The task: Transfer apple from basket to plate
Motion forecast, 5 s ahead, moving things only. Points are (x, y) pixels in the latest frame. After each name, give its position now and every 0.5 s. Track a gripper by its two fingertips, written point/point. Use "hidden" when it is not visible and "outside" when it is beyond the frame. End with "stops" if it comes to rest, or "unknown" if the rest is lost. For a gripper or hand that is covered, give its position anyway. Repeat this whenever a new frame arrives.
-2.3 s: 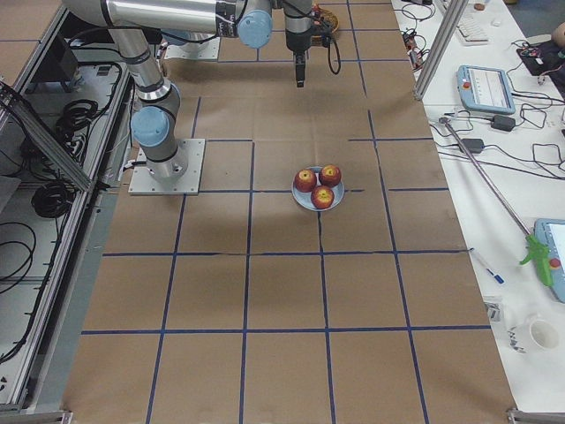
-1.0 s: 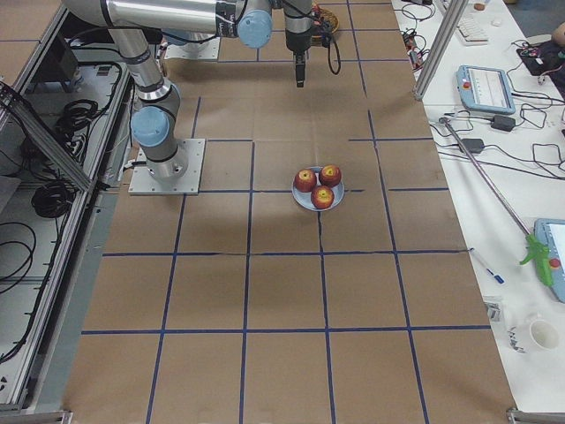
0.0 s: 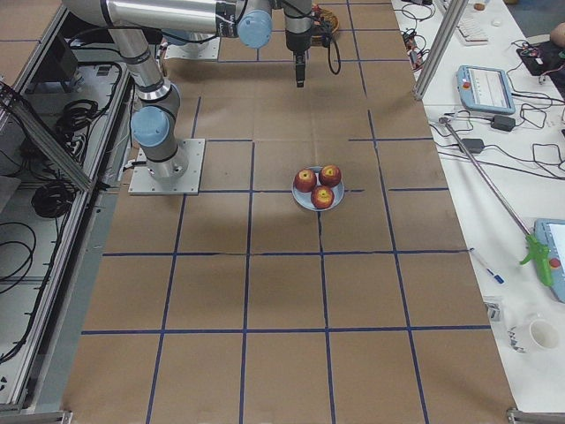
red-yellow apple: hidden hidden hidden hidden hidden hidden hidden (330, 24) (322, 53) (314, 82) (312, 89)
right gripper: outside outside outside outside (320, 26)/(320, 19) (322, 26)/(322, 19) (325, 27)/(325, 20) (327, 30)/(327, 22) (319, 58)/(320, 50) (312, 86)/(312, 78) (314, 73)/(314, 65)

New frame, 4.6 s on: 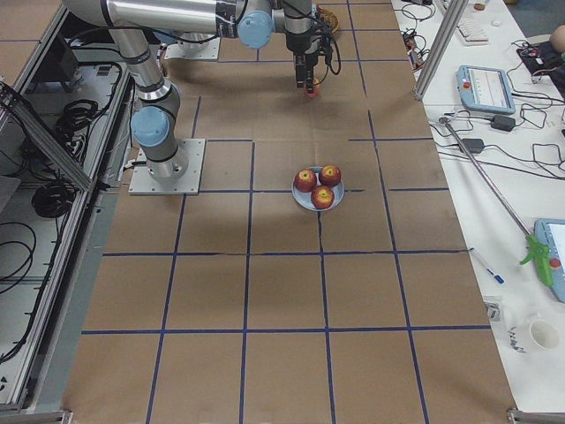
red-yellow apple: (312, 88) (312, 89) (312, 90) (312, 90) (312, 90) (312, 90) (312, 90) (312, 89) (313, 85) (314, 83) (317, 112)
left gripper: (300, 87)/(300, 79) (300, 87)/(300, 79) (300, 87)/(300, 79) (303, 84)/(303, 77) (307, 80)/(307, 72) (312, 76)/(311, 68) (314, 87)/(312, 78) (315, 95)/(312, 86) (315, 92)/(313, 83) (316, 91)/(314, 82) (321, 121)/(318, 111)
right gripper: (310, 93)/(311, 85) (315, 67)/(315, 60) (320, 41)/(320, 34) outside outside outside outside outside outside outside outside

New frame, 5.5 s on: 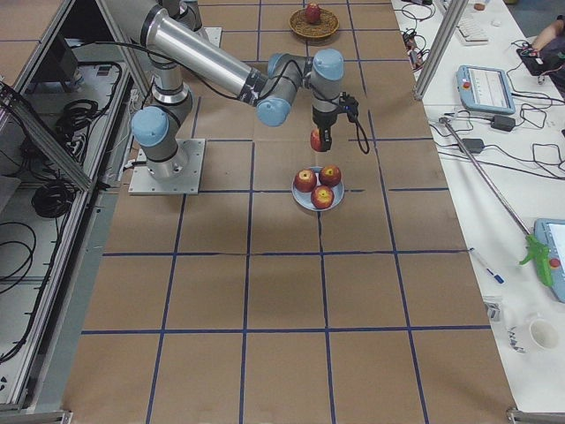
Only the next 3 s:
red-yellow apple: (320, 140) (320, 155) (320, 170) (320, 175) stops
left gripper: (325, 150)/(321, 140) (326, 165)/(322, 154) (326, 180)/(322, 168) (328, 184)/(324, 170) (325, 160)/(322, 147) (317, 118)/(315, 107) (306, 89)/(306, 81)

